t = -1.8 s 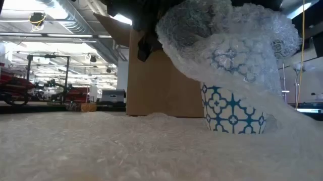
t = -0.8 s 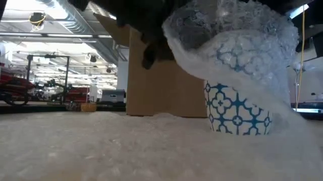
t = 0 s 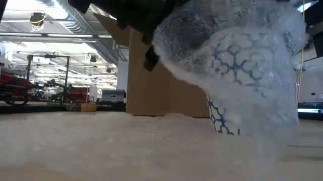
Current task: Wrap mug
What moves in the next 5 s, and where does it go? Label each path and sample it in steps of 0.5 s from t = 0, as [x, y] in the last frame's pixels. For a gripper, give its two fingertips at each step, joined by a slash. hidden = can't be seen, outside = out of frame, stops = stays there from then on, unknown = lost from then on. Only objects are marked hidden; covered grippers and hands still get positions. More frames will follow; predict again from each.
blue and white patterned mug: [241, 83] [247, 83] [249, 84] stops
bubble wrap sheet: [194, 108] [204, 113] [205, 114] [206, 116] [206, 119] [206, 118] [207, 116] [207, 114] [208, 118] [208, 118] [209, 114]
left gripper: [221, 49]/[209, 61] [227, 48]/[216, 59] [227, 50]/[216, 62] [227, 50]/[216, 62] [228, 50]/[217, 62] [228, 51]/[217, 63] [228, 51]/[217, 63] [228, 51]/[217, 63] [228, 51]/[217, 63] [228, 51]/[217, 63] [207, 49]/[197, 59]
right gripper: [250, 15]/[260, 23] [252, 15]/[262, 23] [250, 19]/[263, 25] [248, 26]/[265, 29] [242, 26]/[266, 28] [240, 16]/[259, 15] [245, 16]/[261, 13] [292, 43]/[304, 46] [296, 46]/[310, 50] [295, 44]/[310, 49] [289, 42]/[304, 47]

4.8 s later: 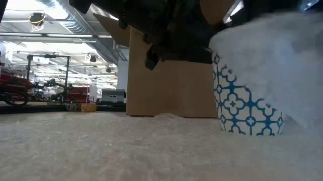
blue and white patterned mug: [251, 84] [251, 84] [250, 84] [249, 84] [247, 84] [243, 83] [239, 83] stops
bubble wrap sheet: [208, 118] [210, 109] [214, 100] [218, 94] [222, 87] [212, 96] [198, 117] [204, 118] stops
left gripper: [228, 51]/[217, 63] [176, 44]/[167, 54] [141, 37]/[134, 45] [134, 28]/[126, 36] [126, 20]/[118, 26] [143, 20]/[137, 25] [158, 37]/[153, 41] [129, 50]/[123, 55] [127, 49]/[121, 55] [126, 50]/[120, 55] [126, 51]/[120, 57]
right gripper: [290, 43]/[305, 48] [287, 41]/[302, 46] [285, 41]/[299, 46] [284, 43]/[297, 48] [283, 45]/[294, 50] [280, 45]/[290, 51] [277, 44]/[285, 50] stops

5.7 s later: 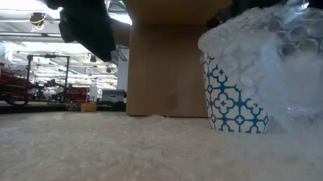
blue and white patterned mug: [239, 83] [239, 83] [239, 83] [239, 83] [238, 83] [235, 83] [232, 83] [232, 83] [230, 83] [226, 83] [223, 83]
bubble wrap sheet: [205, 116] [205, 116] [205, 116] [204, 115] [209, 94] [237, 76] [240, 86] [240, 86] [240, 85] [241, 83] [241, 78]
left gripper: [112, 58]/[105, 62] [94, 77]/[84, 80] [56, 119]/[34, 121] [64, 112]/[43, 114] [125, 54]/[115, 57] [190, 16]/[181, 22] [180, 13]/[171, 22] [154, 34]/[145, 46] [177, 68]/[164, 79] [184, 75]/[178, 79] [191, 63]/[182, 71]
right gripper: [278, 46]/[287, 53] [279, 48]/[287, 55] [279, 50]/[287, 57] [280, 59]/[289, 66] [276, 64]/[286, 72] [262, 59]/[273, 66] [256, 58]/[267, 65] [256, 58]/[267, 66] [257, 59]/[268, 67] [258, 59]/[270, 66] [262, 55]/[273, 63]

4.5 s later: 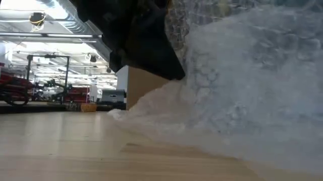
blue and white patterned mug: [226, 83] [223, 83] [220, 82] [217, 81] [219, 81] [221, 81] [225, 82] [230, 83] stops
bubble wrap sheet: [241, 83] [241, 78] [240, 74] [240, 69] [238, 70] [237, 70] [238, 71] [241, 73] [241, 73] [241, 71] [240, 71]
left gripper: [184, 75]/[178, 79] [191, 63]/[182, 71] [197, 52]/[186, 62] [204, 40]/[189, 53] [188, 23]/[169, 38] [171, 7]/[149, 23] [180, 15]/[162, 30] [207, 40]/[197, 50] [208, 39]/[199, 49] [206, 31]/[198, 40] [205, 37]/[194, 46]
right gripper: [258, 59]/[270, 66] [262, 55]/[273, 63] [266, 52]/[277, 59] [270, 48]/[280, 55] [261, 38]/[273, 45] [251, 29]/[265, 34] [255, 33]/[269, 38] [267, 45]/[280, 50] [270, 47]/[282, 52] [267, 45]/[280, 50] [263, 41]/[278, 46]

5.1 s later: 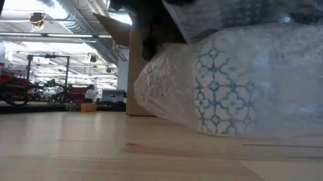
blue and white patterned mug: [230, 83] [230, 83] [230, 83] [229, 84] [227, 85] [227, 85] [227, 85] [212, 84] [201, 82] [191, 82] [192, 82]
bubble wrap sheet: [240, 70] [240, 70] [240, 70] [240, 71] [241, 75] [242, 74] [243, 72] [232, 69] [230, 65] [220, 64] [220, 64]
left gripper: [204, 38]/[193, 48] [188, 23]/[173, 34] [171, 9]/[153, 21] [179, 11]/[161, 24] [214, 33]/[199, 48] [213, 35]/[200, 51] [212, 36]/[200, 51] [191, 42]/[177, 57] [187, 38]/[173, 52] [184, 35]/[171, 50] [184, 35]/[171, 50]
right gripper: [262, 40]/[278, 45] [257, 37]/[272, 42] [251, 34]/[266, 38] [248, 30]/[263, 33] [251, 25]/[266, 24] [255, 24]/[270, 21] [283, 45]/[295, 53] [237, 55]/[249, 62] [242, 69]/[255, 78] [233, 85]/[248, 98] [234, 83]/[249, 96]

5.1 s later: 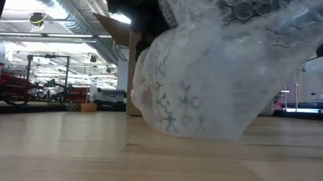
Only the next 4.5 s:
blue and white patterned mug: [192, 82] [195, 82] [197, 81] [206, 82] [216, 84] [219, 84] [222, 82] [222, 78] [223, 78] [225, 79]
bubble wrap sheet: [220, 64] [225, 66] [230, 67] [226, 66] [221, 65] [224, 65] [229, 67] [235, 73] stops
left gripper: [184, 35]/[171, 50] [192, 30]/[178, 44] [200, 25]/[185, 37] [196, 38]/[181, 51] [190, 51]/[175, 67] [192, 48]/[178, 65] [196, 42]/[183, 59] [203, 33]/[191, 49] [204, 32]/[192, 48] [209, 29]/[196, 44]
right gripper: [235, 83]/[250, 96] [245, 65]/[261, 76] [256, 47]/[273, 56] [259, 38]/[275, 45] [255, 35]/[270, 43] [248, 35]/[265, 43] [249, 41]/[264, 48] [267, 55]/[278, 62] [268, 50]/[281, 56] [270, 48]/[283, 54]

